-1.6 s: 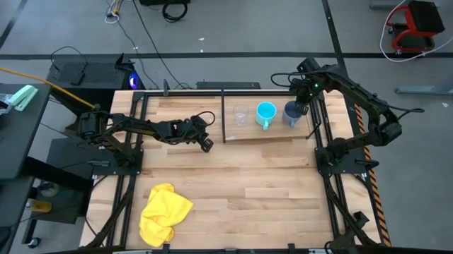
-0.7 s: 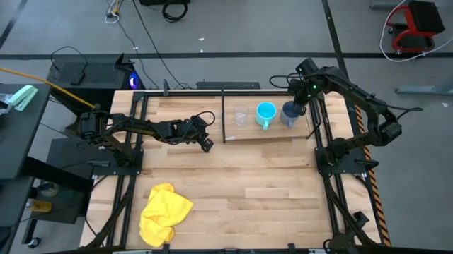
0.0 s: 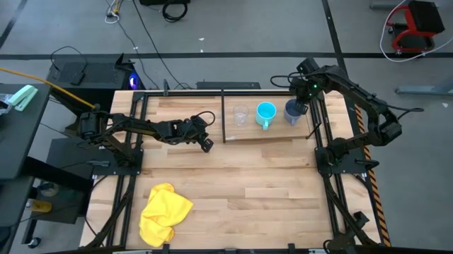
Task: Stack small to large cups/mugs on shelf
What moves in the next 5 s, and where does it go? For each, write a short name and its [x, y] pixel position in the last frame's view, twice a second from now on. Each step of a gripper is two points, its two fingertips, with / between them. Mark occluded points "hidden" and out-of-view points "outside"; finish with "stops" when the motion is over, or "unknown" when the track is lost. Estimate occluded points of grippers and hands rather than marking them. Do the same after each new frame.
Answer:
robot's left gripper: [208, 134]/[208, 135] [208, 134]/[208, 135] [208, 134]/[208, 135] [207, 134]/[208, 135] [207, 134]/[208, 135] [207, 133]/[208, 134] [207, 134]/[208, 135] [209, 146]/[210, 146] [216, 161]/[216, 161] [189, 159]/[188, 160] [172, 148]/[171, 150]
robot's right gripper: [296, 101]/[296, 101] [294, 104]/[294, 103] [293, 104]/[294, 103] [292, 103]/[293, 101] [293, 102]/[294, 99] [286, 97]/[287, 94] [282, 108]/[282, 104] [292, 155]/[290, 151] [306, 218]/[301, 214] [343, 211]/[336, 208] [368, 165]/[362, 162]

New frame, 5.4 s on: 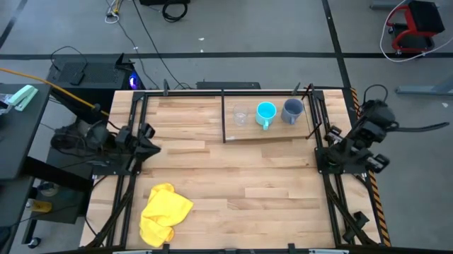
robot's left gripper: [162, 149]/[162, 150] [164, 152]/[164, 154] [168, 152]/[168, 154] [175, 150]/[175, 151] stops
robot's right gripper: [351, 166]/[346, 163] [327, 177]/[323, 174] [303, 166]/[300, 162] [287, 159]/[285, 155] [280, 153]/[280, 149] stops

